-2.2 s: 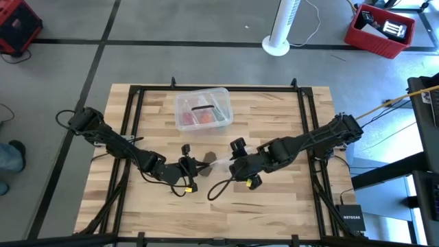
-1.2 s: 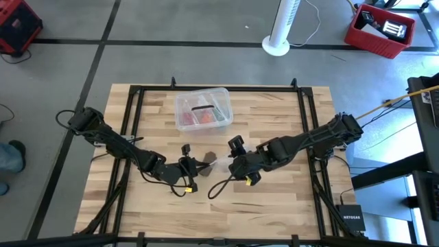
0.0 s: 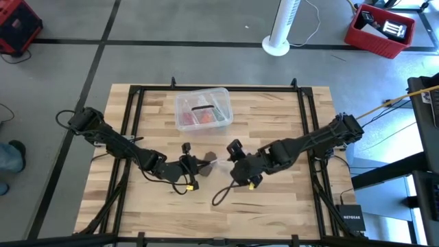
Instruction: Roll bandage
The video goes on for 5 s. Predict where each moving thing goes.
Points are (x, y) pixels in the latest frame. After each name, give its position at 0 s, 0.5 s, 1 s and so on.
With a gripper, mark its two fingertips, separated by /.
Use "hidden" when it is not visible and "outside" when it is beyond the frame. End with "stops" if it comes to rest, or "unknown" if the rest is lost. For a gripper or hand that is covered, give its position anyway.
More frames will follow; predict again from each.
robot's left gripper: (210, 164)/(210, 164) (210, 164)/(210, 164) (210, 164)/(210, 164) (210, 164)/(210, 164) (210, 164)/(210, 164) (210, 163)/(210, 163) (210, 161)/(210, 161) (215, 165)/(215, 165) (217, 174)/(217, 174) (217, 171)/(218, 173) (213, 168)/(213, 176)
robot's right gripper: (234, 168)/(228, 160) (234, 163)/(229, 155) (233, 163)/(228, 155) (233, 164)/(228, 156) (234, 165)/(230, 156) (241, 173)/(239, 163) (235, 168)/(236, 157) (234, 163)/(236, 152) (234, 165)/(235, 155) (234, 165)/(234, 165) (239, 164)/(239, 164)

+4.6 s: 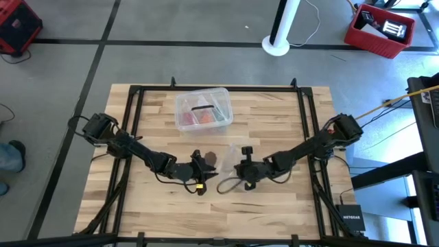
clear plastic zip bag: (235, 167) (234, 167) (234, 167) (229, 168) (223, 169) (221, 169) (223, 168) (226, 166) (230, 162) (231, 160) (231, 159)
robot's left gripper: (217, 170)/(218, 174) (210, 165)/(211, 173) (218, 166)/(219, 173) (224, 163)/(225, 171) (225, 163)/(226, 171) (226, 168)/(226, 171) (227, 161)/(228, 169) (227, 166)/(227, 166) (227, 166)/(227, 166) (226, 163)/(226, 163) (227, 147)/(229, 155)
robot's right gripper: (235, 166)/(235, 166) (241, 162)/(241, 162) (237, 164)/(237, 164) (236, 166)/(236, 166) (229, 170)/(229, 170) (226, 170)/(226, 170) (225, 171)/(225, 171) (226, 171)/(225, 169) (231, 175)/(230, 165) (231, 172)/(231, 162) (231, 172)/(231, 162)

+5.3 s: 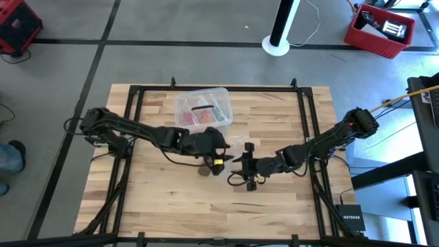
robot's left gripper: (230, 146)/(233, 155) (230, 148)/(233, 157) (227, 146)/(230, 156) (227, 145)/(230, 155) (230, 147)/(233, 157) (231, 149)/(234, 158) (229, 147)/(232, 157) (226, 145)/(229, 154) (223, 145)/(226, 154) (223, 148)/(224, 158) (223, 151)/(224, 160)
robot's right gripper: (231, 172)/(231, 162) (231, 172)/(231, 162) (231, 172)/(231, 162) (231, 171)/(231, 162) (230, 169)/(230, 160) (230, 169)/(230, 160) (231, 169)/(231, 160) (230, 169)/(230, 160) (230, 169)/(230, 160) (237, 170)/(237, 161) (238, 161)/(240, 151)

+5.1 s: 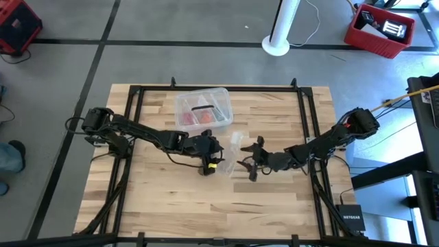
clear plastic zip bag: (232, 154) (231, 156) (228, 160) (225, 164) (224, 166) (226, 166) (227, 166) (231, 166) (233, 165) stops
robot's left gripper: (223, 151)/(224, 160) (224, 151)/(224, 160) (224, 153)/(224, 162) (216, 154)/(216, 165) (215, 161)/(216, 171) (220, 164)/(221, 171) (215, 174)/(215, 174) (215, 166)/(215, 166) (222, 165)/(222, 169) (227, 163)/(228, 173) (233, 162)/(233, 170)
robot's right gripper: (236, 161)/(239, 150) (223, 164)/(225, 151) (217, 154)/(217, 153) (220, 167)/(220, 166) (220, 166)/(220, 166) (221, 166)/(221, 166) (232, 163)/(232, 163) (237, 163)/(237, 163) stops

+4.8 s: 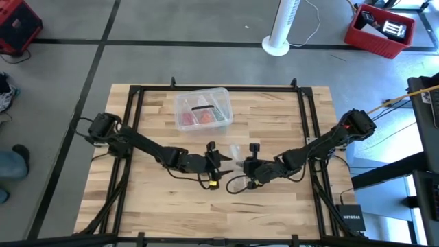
clear plastic zip bag: (236, 165) (235, 165) (233, 165) (230, 165) (228, 165) (227, 164) (226, 165) (226, 164) (226, 164) (224, 164) (221, 166)
robot's left gripper: (231, 160)/(232, 171) (232, 167)/(232, 167) (220, 171)/(220, 171) stops
robot's right gripper: (236, 163)/(236, 163) (238, 163)/(238, 163) (239, 164)/(239, 164) (238, 168)/(239, 163) (234, 165)/(236, 154) (235, 166)/(236, 156) (236, 171)/(236, 161) stops

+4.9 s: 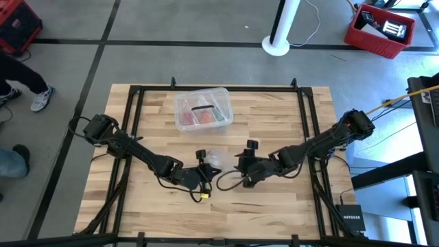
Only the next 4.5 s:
clear plastic zip bag: (222, 166) (221, 166) (222, 164) (226, 157) (229, 154) (229, 155) (227, 157) (226, 157) (225, 157) (224, 160)
robot's left gripper: (221, 171)/(221, 171) (222, 171)/(222, 171) (222, 172)/(222, 172) (227, 158)/(228, 161) (230, 145)/(230, 154) (234, 144)/(235, 152) (234, 147)/(234, 154) (232, 143)/(233, 151) (233, 152)/(233, 153) (235, 163)/(234, 163)
robot's right gripper: (235, 166)/(236, 156) (230, 166)/(233, 156) (233, 155)/(233, 155) (238, 147)/(238, 147) (238, 144)/(238, 144) stops

